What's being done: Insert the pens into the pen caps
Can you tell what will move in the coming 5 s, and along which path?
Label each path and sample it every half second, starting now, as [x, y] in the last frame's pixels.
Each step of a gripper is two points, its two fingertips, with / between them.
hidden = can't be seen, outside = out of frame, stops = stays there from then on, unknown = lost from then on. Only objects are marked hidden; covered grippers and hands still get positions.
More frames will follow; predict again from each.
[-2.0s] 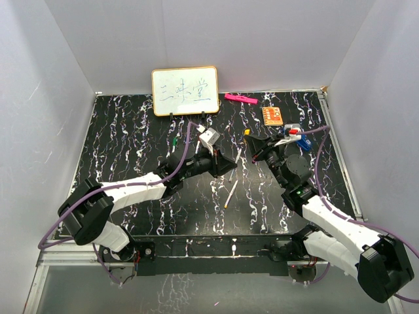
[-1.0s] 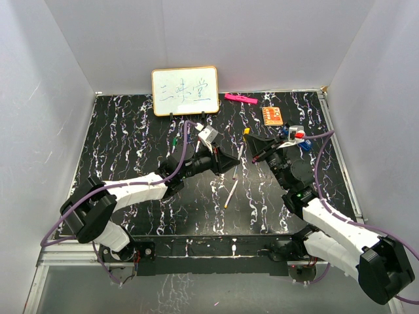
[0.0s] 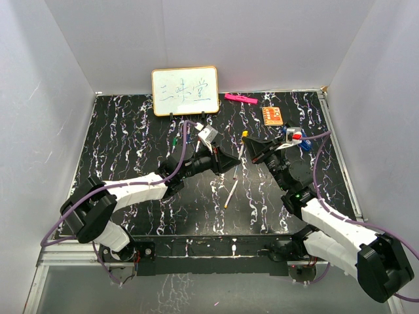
yellow pen cap: [244, 135] [245, 135] [244, 135] [244, 135] [244, 136] [244, 136] [243, 137] [241, 139] [239, 137] [235, 138] [233, 139]
white pen with purple end: [238, 161] [240, 161] [240, 161] [240, 161] [240, 162] [239, 162] [238, 162] [238, 159] [236, 157] [232, 156] [230, 157]
left gripper: [240, 161]/[239, 164] [241, 161]/[240, 164] [242, 161]/[241, 164] [242, 161]/[241, 164] [241, 162]/[240, 164] [240, 162]/[240, 165] [240, 161]/[239, 163] [240, 157]/[239, 160] [239, 154]/[238, 157] [234, 154]/[234, 157] [232, 155]/[232, 158]
right gripper: [242, 137]/[243, 139] [243, 137]/[244, 139] [242, 137]/[243, 139] [242, 137]/[242, 140] [242, 138]/[242, 140] [242, 138]/[242, 141] [241, 139]/[242, 142] [239, 140]/[239, 143] [237, 139]/[238, 141] [233, 139]/[234, 142] [231, 141]/[232, 144]

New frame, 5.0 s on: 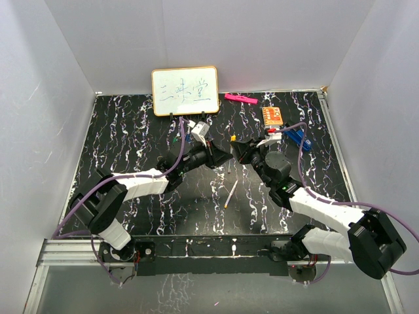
yellow pen cap: [233, 139] [212, 124] [213, 130] [213, 135] hidden hidden hidden hidden hidden hidden hidden
white pen with purple end: [230, 157] [212, 141] [211, 146] [209, 150] stops
left gripper: [232, 155]/[232, 158] [214, 139]/[213, 141] [212, 144]/[210, 145] [211, 148]/[208, 147] stops
right gripper: [231, 141]/[232, 144] [221, 150]/[227, 165] [235, 147]/[236, 162] [246, 144]/[243, 160] [246, 144]/[242, 160] [245, 145]/[242, 160] [247, 144]/[243, 159] stops

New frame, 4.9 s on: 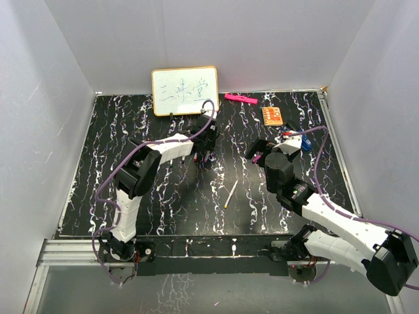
white pen with yellow end: [231, 194] [231, 194] [231, 194] [231, 194] [231, 194] [231, 194] [228, 191] [221, 191] [213, 191] [205, 185] [199, 177]
left gripper: [213, 150]/[206, 148] [214, 151]/[206, 149] [222, 166]/[214, 164] [229, 182]/[221, 180] [234, 193]/[227, 191] [234, 194]/[228, 192] [230, 190]/[226, 189] [223, 191]/[219, 189] [215, 191]/[211, 189] [207, 186]/[203, 184] [201, 178]/[197, 177]
right gripper: [250, 143]/[245, 158] [250, 143]/[246, 158] [257, 144]/[252, 158] [263, 144]/[258, 158] [268, 145]/[262, 158] [267, 146]/[261, 159] [266, 147]/[261, 160] [262, 149]/[258, 160] [258, 151]/[255, 161] [253, 156]/[254, 162] [250, 156]/[252, 160]

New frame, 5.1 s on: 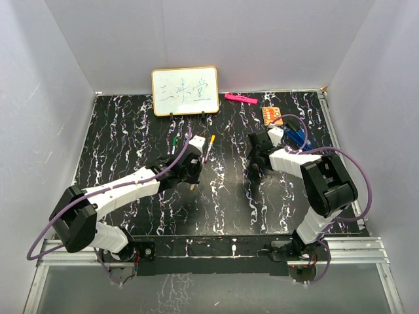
white pen with yellow end: [198, 176] [200, 174] [202, 173] [217, 172] [228, 170] [240, 166] [242, 166] [243, 167] [243, 167] [243, 167] [242, 171]
left gripper: [200, 177]/[196, 176] [202, 175]/[198, 174] [203, 175]/[200, 173] [218, 173]/[216, 174] [230, 171]/[228, 173] [241, 167]/[240, 170] [243, 168]/[242, 170] [243, 169]/[242, 171] [244, 169]/[242, 171] [244, 169]/[242, 171] [243, 172]/[242, 175]
right gripper: [250, 156]/[252, 160] [248, 153]/[250, 156] [248, 153]/[250, 156] [251, 144]/[253, 147] [253, 139]/[253, 142] [252, 137]/[252, 139] [250, 137]/[250, 139] [250, 138]/[250, 141] stops

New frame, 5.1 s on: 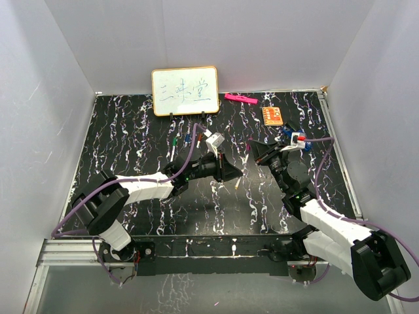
white pen with yellow end: [242, 171] [242, 170] [242, 169] [242, 168] [239, 162] [232, 149] [225, 135] [221, 138] [219, 145] [216, 151] [217, 153]
magenta pen cap: [248, 145] [248, 146] [247, 147] [246, 148] [240, 145] [228, 132] [217, 120] [215, 123] [219, 130] [220, 137] [222, 141]
left gripper: [243, 173]/[242, 175] [242, 171]/[241, 174] [242, 170]/[241, 172] [243, 167]/[242, 170] [240, 161]/[240, 164] [233, 147]/[233, 150] [226, 133]/[226, 136] [222, 137]/[221, 139] [221, 144]/[217, 145] [219, 148]/[215, 148] [220, 149]/[215, 148]
right gripper: [249, 140]/[249, 143] [248, 141]/[249, 143] [247, 142]/[248, 144] [246, 143]/[246, 146] [243, 146]/[244, 150] [238, 152]/[242, 161] [233, 157]/[239, 171] [237, 151]/[241, 168] [248, 146]/[249, 165] stops

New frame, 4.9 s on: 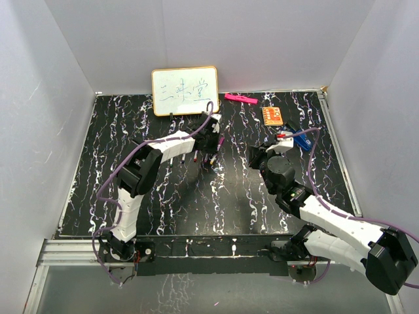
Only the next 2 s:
left gripper: [219, 149]/[215, 148] [222, 150]/[215, 148] [220, 148]/[211, 147] [207, 142]/[197, 142] [184, 148]/[174, 148]
right gripper: [249, 147]/[250, 166] [248, 147]/[249, 166] [252, 146]/[251, 163] [269, 141]/[262, 156] [293, 135]/[281, 150]

